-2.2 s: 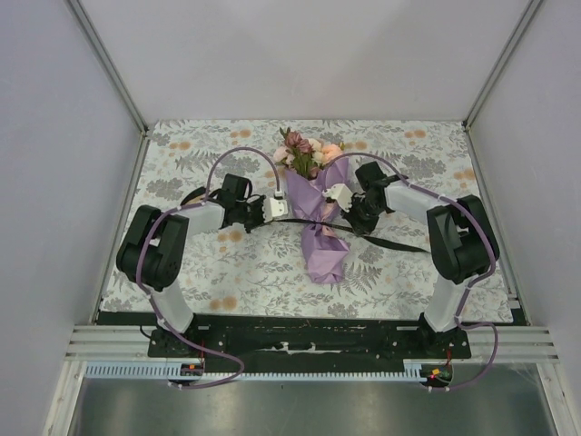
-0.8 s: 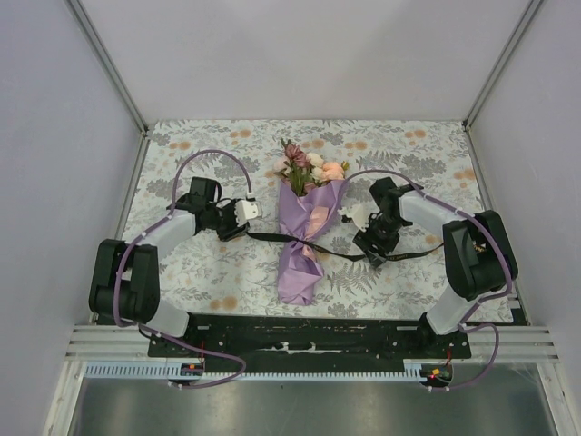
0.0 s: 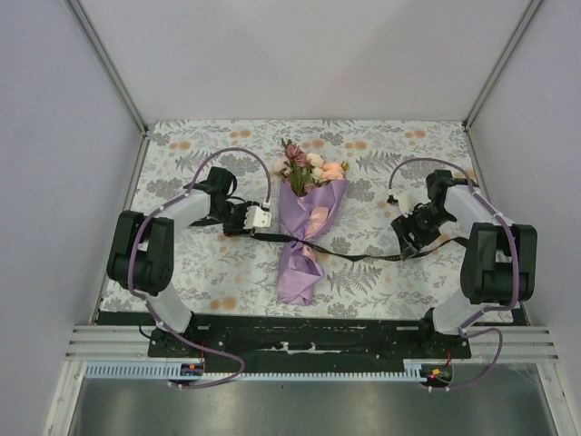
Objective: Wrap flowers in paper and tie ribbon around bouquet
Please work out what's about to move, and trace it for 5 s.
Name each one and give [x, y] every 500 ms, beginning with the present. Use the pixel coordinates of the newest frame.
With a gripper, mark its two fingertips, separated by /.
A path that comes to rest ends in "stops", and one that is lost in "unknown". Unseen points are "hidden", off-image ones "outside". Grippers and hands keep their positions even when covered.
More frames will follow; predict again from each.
flower bouquet in purple paper: [306, 218] [306, 218] [306, 218] [306, 218] [288, 215] [287, 215] [287, 215] [299, 218] [306, 219] stops
black ribbon with gold lettering: [321, 249] [327, 252] [327, 252] [330, 252] [323, 257] [322, 257] [322, 251] [349, 240] [345, 226] [302, 211] [292, 225]
robot's left gripper: [251, 223]/[248, 236] [247, 224]/[244, 237] [245, 226]/[244, 231] [258, 213]/[258, 213] [273, 209]/[273, 209] [276, 215]/[276, 215] [280, 222]/[280, 222] [331, 232]/[331, 232] [316, 242]/[316, 242] [308, 248]/[308, 248] [304, 248]/[304, 248]
robot's right gripper: [402, 258]/[414, 249] [427, 250]/[441, 243] [432, 249]/[446, 243] [450, 247]/[467, 243] [469, 253]/[485, 249] [444, 249]/[462, 236] [436, 241]/[439, 238] [468, 210]/[468, 210] [405, 149]/[405, 149] [265, 138]/[265, 138] [232, 190]/[237, 183]

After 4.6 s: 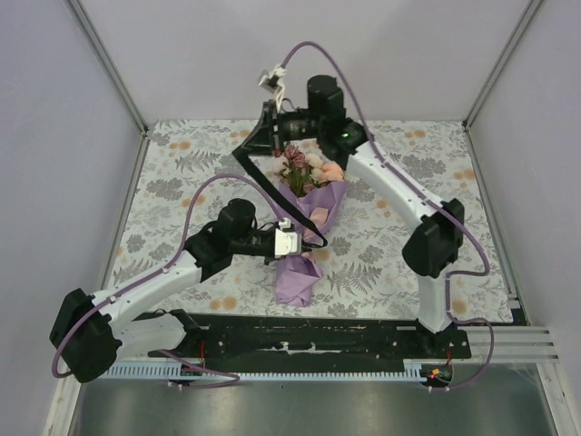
black ribbon with gold lettering: [287, 207] [294, 232] [297, 238] [295, 237] [280, 236] [275, 236] [282, 235] [303, 243] [314, 246] [314, 250] [312, 253]
robot's left gripper: [306, 249]/[306, 249] [305, 245]/[305, 245] [300, 235]/[300, 235] [295, 223]/[297, 231] [228, 228]/[235, 250] [216, 255]/[216, 255] [246, 241]/[246, 241] [341, 270]/[341, 270] [399, 271]/[399, 271] [408, 294]/[408, 294] [398, 268]/[385, 297]
robot's right gripper: [238, 152]/[238, 152] [258, 192]/[263, 186] [305, 235]/[309, 226] [302, 234]/[302, 234] [301, 231]/[301, 231] [302, 229]/[302, 229] [305, 222]/[305, 222] [303, 215]/[303, 215] stops

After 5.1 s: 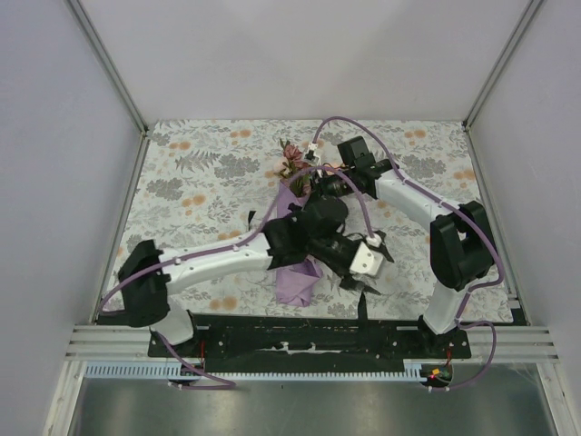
robot's left gripper: [392, 261]/[380, 291] [261, 175]/[274, 188] [243, 207]/[255, 214] [263, 216]/[267, 220] [286, 219]/[288, 224] [299, 224]/[300, 229] [305, 228]/[306, 231] [310, 228]/[310, 230] [308, 238]/[308, 239] [315, 220]/[315, 220] [307, 235]/[307, 235]
robot's right gripper: [300, 216]/[300, 216] [275, 243]/[275, 243] [282, 269]/[285, 256] [323, 247]/[327, 241] [317, 252]/[322, 246] [311, 252]/[316, 245] [314, 252]/[314, 252] stops

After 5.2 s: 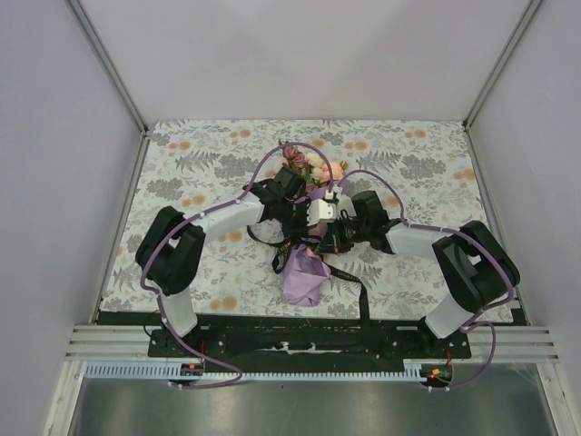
robot's right gripper: [316, 251]/[316, 251] [314, 251]/[314, 251] [313, 250]/[313, 250] [312, 247]/[312, 247] [311, 246]/[311, 246] [311, 242]/[311, 242] [311, 238]/[311, 238] [312, 239]/[317, 237] [310, 233]/[314, 231] [310, 239]/[311, 238] [311, 242]/[312, 242]

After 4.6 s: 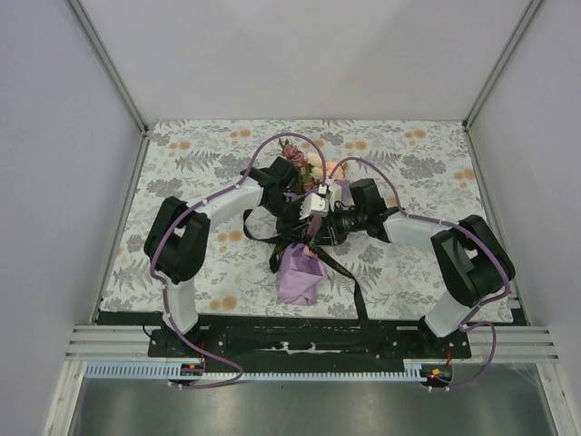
robot's left gripper: [303, 236]/[302, 242] [304, 236]/[303, 243] [304, 238]/[304, 242] [304, 238]/[304, 238] [304, 238]/[304, 238] [304, 239]/[304, 239] [302, 240]/[302, 240] [304, 239]/[304, 239] [306, 239]/[306, 239] [306, 240]/[306, 240] [303, 229]/[303, 229]
robot's right gripper: [311, 244]/[312, 243] [311, 242]/[312, 242] [309, 240]/[310, 239] [312, 236]/[315, 234] [307, 236]/[310, 234] [307, 233]/[307, 233] [310, 237]/[310, 237] [311, 238]/[311, 238] [313, 238]/[313, 238] [314, 246]/[314, 246] [314, 254]/[314, 254]

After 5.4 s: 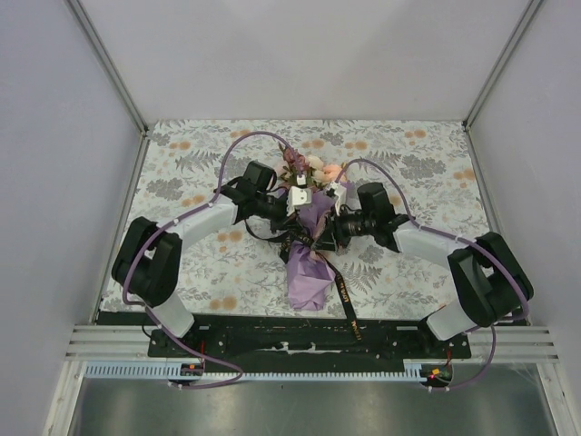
robot's left gripper: [303, 228]/[303, 228] [308, 231]/[308, 231] [309, 234]/[309, 234] [307, 236]/[306, 238] [305, 237]/[305, 237] [307, 233]/[307, 238] [311, 230]/[311, 236] [307, 238]/[307, 244] [309, 236]/[308, 249] [308, 242]/[308, 242] [308, 241]/[308, 241]
robot's right gripper: [312, 247]/[315, 242] [309, 237]/[313, 232] [310, 236]/[311, 235] [311, 236]/[311, 236] stops

